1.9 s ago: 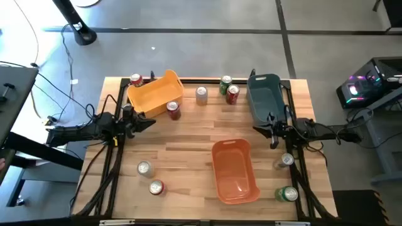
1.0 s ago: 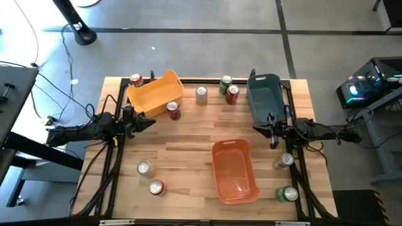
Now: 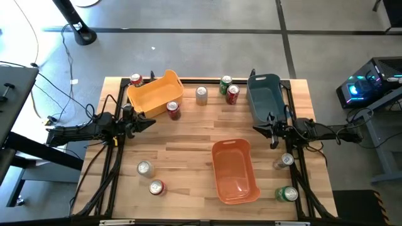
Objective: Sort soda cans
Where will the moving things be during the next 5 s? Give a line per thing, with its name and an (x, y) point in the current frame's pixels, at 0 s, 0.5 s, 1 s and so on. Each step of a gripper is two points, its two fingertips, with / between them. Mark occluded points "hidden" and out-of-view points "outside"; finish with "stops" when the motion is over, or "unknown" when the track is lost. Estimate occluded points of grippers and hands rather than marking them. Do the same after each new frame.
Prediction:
robot's left gripper: (156, 122)/(156, 122) (156, 122)/(156, 122) (156, 122)/(156, 122) (156, 122)/(156, 122) (156, 122)/(156, 122) (156, 122)/(156, 122) (155, 115)/(155, 115) (134, 95)/(134, 95) (145, 87)/(145, 87) (163, 89)/(164, 94) (170, 92)/(173, 100)
robot's right gripper: (253, 127)/(253, 127) (253, 127)/(253, 127) (253, 127)/(253, 127) (253, 127)/(253, 127) (253, 127)/(253, 127) (253, 126)/(253, 126) (278, 96)/(278, 96) (266, 88)/(266, 88) (241, 92)/(242, 91) (240, 144)/(241, 138) (229, 141)/(228, 135)

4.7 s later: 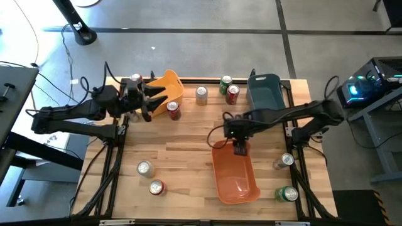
yellow plastic bin: (156, 95) (156, 95) (156, 95) (156, 95) (156, 95) (156, 95) (156, 89) (157, 80) (160, 78) (175, 104) (173, 119)
orange plastic bin: (235, 171) (233, 158) (231, 146) (229, 136) stops
robot's left gripper: (166, 89)/(168, 97) (171, 92)/(173, 100) (169, 88)/(172, 98) (151, 98)/(158, 105) (146, 103)/(153, 110) (150, 104)/(154, 110) (154, 107)/(154, 107) (156, 101)/(156, 101) (161, 91)/(161, 91) (170, 115)/(170, 115) (158, 140)/(158, 140)
robot's right gripper: (233, 144)/(233, 137) (226, 131)/(225, 124) (216, 110)/(217, 104) (219, 115)/(219, 108) (215, 115)/(216, 108) (215, 115)/(216, 108) (214, 114)/(215, 108) (212, 113)/(213, 107) (214, 109)/(216, 103) (225, 92)/(228, 85) (233, 87)/(236, 80)

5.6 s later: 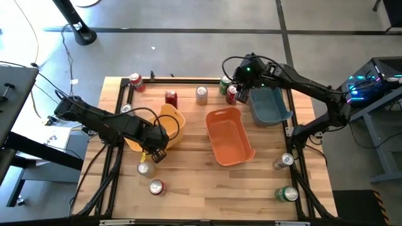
yellow plastic bin: (155, 129) (156, 128) (159, 128) (162, 129) (166, 129) (166, 129) (166, 129) (166, 129) (166, 129) (166, 130) (183, 129)
orange plastic bin: (229, 136) (229, 136) (229, 136) (229, 136) (229, 136) (229, 136) (229, 136) (229, 136) (229, 136) (229, 136) (237, 135)
red soda can: (171, 100) (169, 92) (170, 92) (171, 92) (172, 92) (175, 92) (179, 92) (183, 93) (188, 93) stops
robot's left gripper: (156, 148)/(156, 148) (157, 148)/(157, 148) (166, 143)/(168, 145) (166, 137)/(171, 144) (147, 140)/(146, 151) (151, 152)/(152, 162) (152, 162)/(152, 163) (155, 156)/(155, 156) (159, 148)/(160, 155) (163, 149)/(166, 155) (181, 150)/(182, 150)
robot's right gripper: (234, 86)/(236, 80) (234, 86)/(236, 80) (233, 86)/(236, 80) (233, 86)/(236, 80) (232, 87)/(234, 81) (231, 86)/(234, 80) (228, 97)/(230, 91) (226, 98)/(227, 91) (226, 100)/(228, 94) (227, 102)/(229, 95) (228, 103)/(230, 97)

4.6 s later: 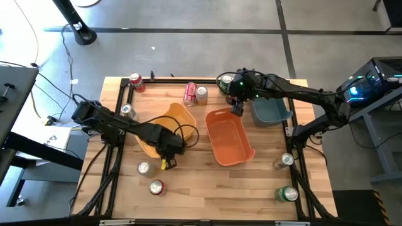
yellow plastic bin: (166, 130) (187, 129) (187, 131) (187, 131) (186, 132) (185, 131) (182, 131) (178, 129) (175, 129) stops
orange plastic bin: (229, 136) (239, 134) stops
robot's left gripper: (168, 152)/(170, 157) (181, 150)/(181, 150) (180, 147)/(182, 150) (169, 119)/(173, 125) (164, 116)/(165, 116) (162, 121)/(162, 121) (162, 132)/(162, 132) (160, 143)/(160, 143) (169, 152)/(169, 152) (165, 129)/(165, 129) (151, 125)/(151, 125)
robot's right gripper: (228, 102)/(229, 96) (229, 103)/(230, 97) (228, 104)/(230, 97) (219, 112)/(220, 106) (207, 142)/(208, 136) (205, 149)/(205, 149) (206, 137)/(206, 137) (201, 126)/(201, 126) (194, 116)/(194, 116) (195, 113)/(195, 113) (198, 133)/(198, 133)

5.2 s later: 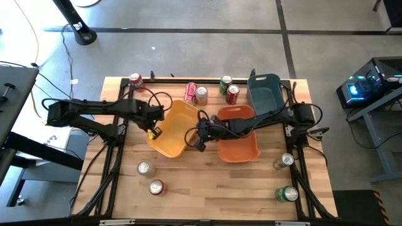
orange plastic bin: (237, 134) (234, 134) (233, 134) (227, 135) (220, 136) (214, 137) stops
dark teal plastic bin: (268, 100) (268, 100) (268, 100) (268, 100) (268, 100) (268, 100) (268, 100) (268, 99) (264, 115) (262, 127) (261, 127)
robot's left gripper: (150, 127)/(150, 127) (149, 139)/(149, 139) (143, 138)/(143, 138) (154, 128)/(154, 128) (167, 121)/(167, 121) (165, 117)/(165, 117) (164, 115)/(164, 115) (164, 115)/(164, 115) (164, 115)/(164, 115) (163, 108)/(163, 108) (159, 94)/(161, 98)
robot's right gripper: (197, 133)/(197, 133) (192, 128)/(192, 128) (189, 128)/(189, 128) (216, 123)/(216, 123) (212, 139)/(212, 139) (198, 132)/(198, 132) (242, 115)/(242, 115) (267, 120)/(267, 120) (251, 138)/(251, 138) (244, 136)/(244, 136) (241, 113)/(241, 113)

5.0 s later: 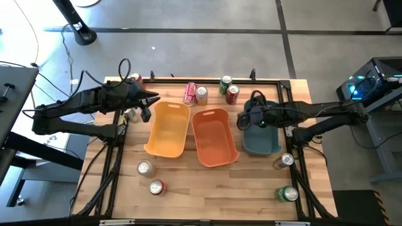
robot's left gripper: (159, 94)/(161, 98) (165, 116)/(167, 123) (172, 142)/(173, 146) (155, 174)/(157, 184) (146, 173)/(145, 185) (160, 173)/(159, 187) (155, 179)/(154, 194) (159, 179)/(158, 192) (161, 175)/(161, 189) (164, 175)/(164, 188) (168, 180)/(168, 193)
robot's right gripper: (241, 113)/(241, 113) (235, 104)/(236, 104) (217, 110)/(223, 104) (209, 130)/(212, 123) (215, 140)/(220, 133) (219, 154)/(224, 146) (225, 159)/(230, 149) stops

